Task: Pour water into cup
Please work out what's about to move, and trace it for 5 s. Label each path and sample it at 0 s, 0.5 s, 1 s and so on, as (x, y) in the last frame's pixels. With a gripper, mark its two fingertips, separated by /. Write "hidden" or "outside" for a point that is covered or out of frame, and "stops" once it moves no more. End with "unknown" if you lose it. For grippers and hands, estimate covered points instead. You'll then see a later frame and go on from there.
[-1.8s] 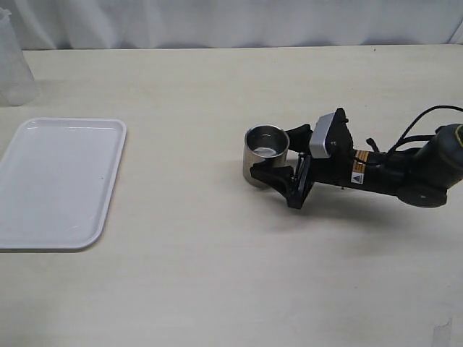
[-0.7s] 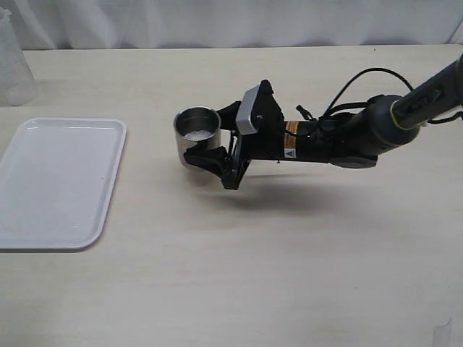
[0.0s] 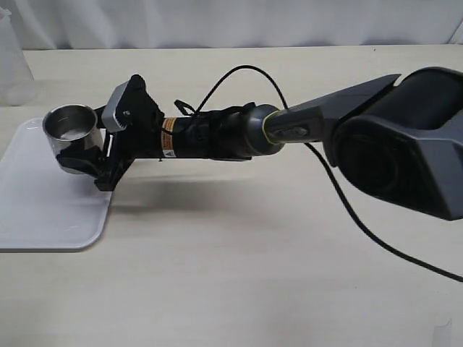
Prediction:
stainless steel cup: (74, 139) (52, 150) (58, 156) (61, 159) stops
robot's right gripper: (60, 155)/(80, 118) (33, 166)/(54, 131) (41, 169)/(63, 135) (43, 176)/(66, 140) (42, 177)/(67, 139) (42, 183)/(65, 142) (31, 170)/(58, 119) (6, 108)/(41, 58) (10, 83)/(12, 80) (56, 57)/(58, 55) (213, 15)/(216, 12)

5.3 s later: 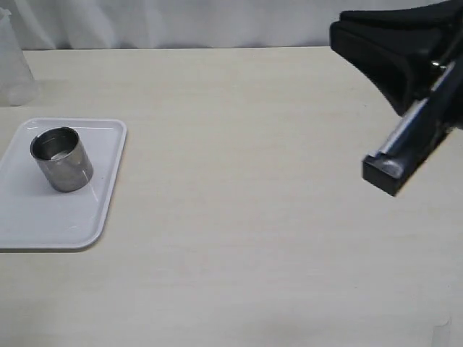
robot's right gripper: (333, 33)/(337, 29) outside outside outside (457, 119)/(461, 114) (431, 189)/(435, 185) outside outside outside outside outside

